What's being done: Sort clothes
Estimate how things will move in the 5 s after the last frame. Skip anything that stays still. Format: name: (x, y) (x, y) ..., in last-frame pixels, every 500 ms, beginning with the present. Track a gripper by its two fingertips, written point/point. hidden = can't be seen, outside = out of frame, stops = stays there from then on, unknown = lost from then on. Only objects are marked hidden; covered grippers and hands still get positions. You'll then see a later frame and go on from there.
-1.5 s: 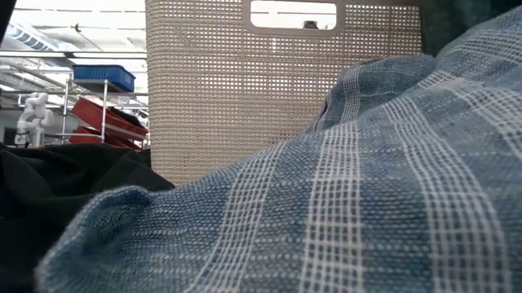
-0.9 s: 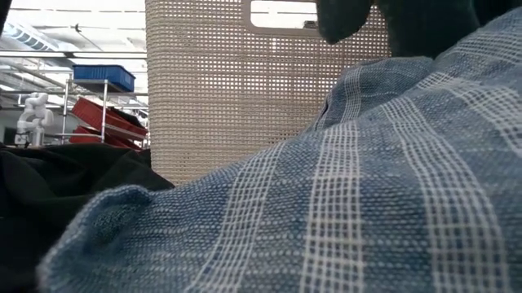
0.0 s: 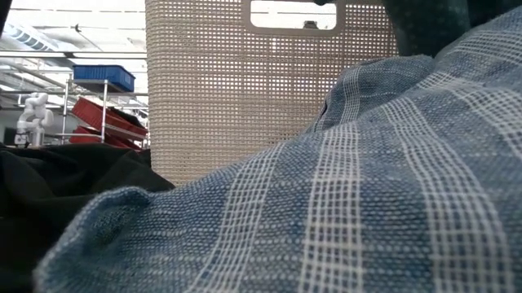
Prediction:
dark green patterned garment: (445, 37) (447, 37) (449, 37) (440, 33) (461, 37) (436, 26) (453, 31) (445, 31) (442, 31) stops

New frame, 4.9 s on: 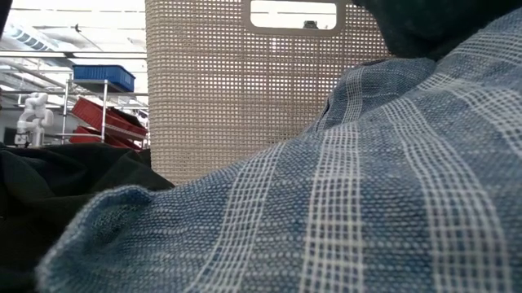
dark green patterned garment: (439, 31) (443, 33) (447, 36) (444, 37) (438, 37) (436, 37) (436, 37) (436, 37) (436, 37) (432, 37) (427, 37)
robot's right gripper: outside outside outside outside outside outside outside (514, 28)/(500, 34) outside outside outside

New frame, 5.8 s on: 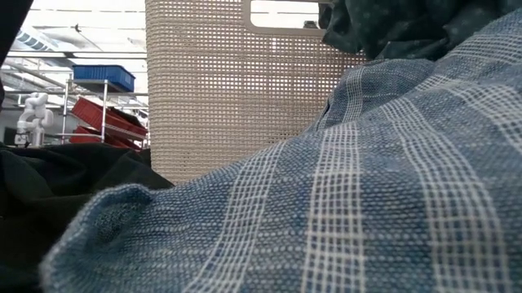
dark green patterned garment: (418, 37) (416, 37) (419, 35) (437, 33) (451, 35) (413, 49) (311, 69) (239, 86) (255, 96) (256, 101) (250, 121)
beige woven basket: (287, 98) (287, 98) (287, 98) (287, 98) (287, 98) (294, 99) (297, 99) (276, 99) (265, 100) stops
robot's right gripper: outside outside outside outside outside outside outside outside outside outside (245, 92)/(245, 92)

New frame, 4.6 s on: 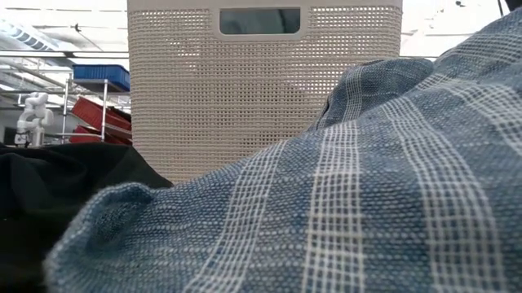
blue plaid shirt: (351, 186) (351, 186) (351, 186) (351, 186) (351, 186) (351, 186) (351, 186) (351, 186) (348, 194) (371, 173) (391, 152)
dark green patterned garment: (254, 102) (249, 126) (249, 128) (245, 126) stops
robot's right gripper: (235, 8)/(235, 8) (247, 101)/(247, 101) (277, 112)/(276, 115) (272, 9)/(271, 24) outside outside outside outside outside outside outside

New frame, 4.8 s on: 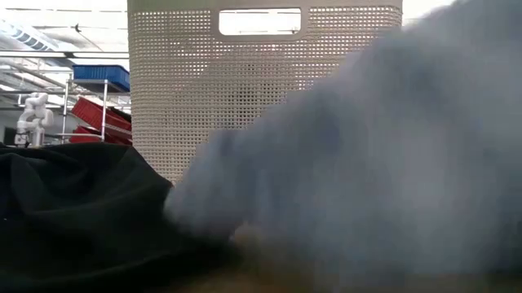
blue plaid shirt: (388, 156) (396, 145) (404, 135) (412, 124) (398, 136) (384, 149) (382, 151) (382, 151) (336, 155) (283, 156) (257, 146)

